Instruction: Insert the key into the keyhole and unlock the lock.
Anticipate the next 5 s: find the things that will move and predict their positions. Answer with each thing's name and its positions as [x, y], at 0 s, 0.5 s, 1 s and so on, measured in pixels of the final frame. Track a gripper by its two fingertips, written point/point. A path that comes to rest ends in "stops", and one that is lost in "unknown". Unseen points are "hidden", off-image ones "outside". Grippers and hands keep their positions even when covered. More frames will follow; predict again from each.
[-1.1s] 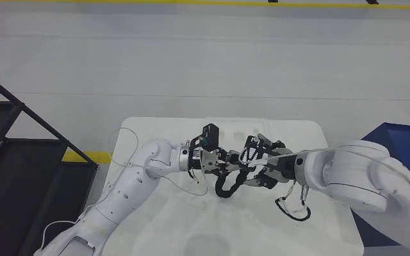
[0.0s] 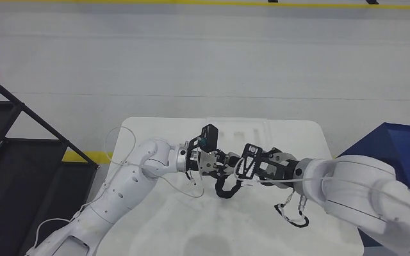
black sleeved chain lock: [230, 181] [233, 182] [231, 183] [230, 183] [229, 183] [229, 182] [229, 183] [230, 184] [233, 186] [231, 190] [228, 197]
small silver key: hidden [252, 165] [250, 166] [251, 166] [251, 165] [252, 165] [251, 165] [252, 165] [253, 168] [252, 179] [249, 203]
robot's left gripper: [243, 165]/[243, 167] [245, 168]/[245, 170] [244, 167]/[244, 169] [242, 165]/[242, 166] [242, 166]/[242, 167] [243, 168]/[243, 169] [243, 168]/[243, 170] [243, 168]/[243, 169] [244, 168]/[244, 170] [237, 178]/[237, 179] [239, 197]/[239, 201]
robot's right gripper: [249, 167]/[252, 156] [246, 163]/[252, 156] [247, 169]/[261, 149] [256, 188]/[270, 140] [260, 192]/[265, 140] [253, 177]/[253, 147] [252, 164]/[252, 162] [249, 166]/[249, 165] [253, 167]/[253, 166] [254, 190]/[268, 149] [255, 194]/[271, 147]

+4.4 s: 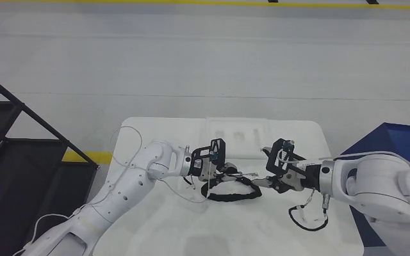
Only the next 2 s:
black sleeved chain lock: [231, 189] [229, 196] [226, 202] stops
small silver key: [253, 174] [250, 198] [247, 223] [249, 227] [249, 227]
robot's left gripper: [238, 175]/[238, 176] [239, 195]/[239, 196] [239, 175]/[239, 207] [225, 112]/[228, 149] [213, 83]/[216, 119]
robot's right gripper: [253, 186]/[265, 151] [255, 194]/[271, 146] [252, 195]/[264, 148] [254, 168]/[264, 125] [259, 135]/[266, 96]

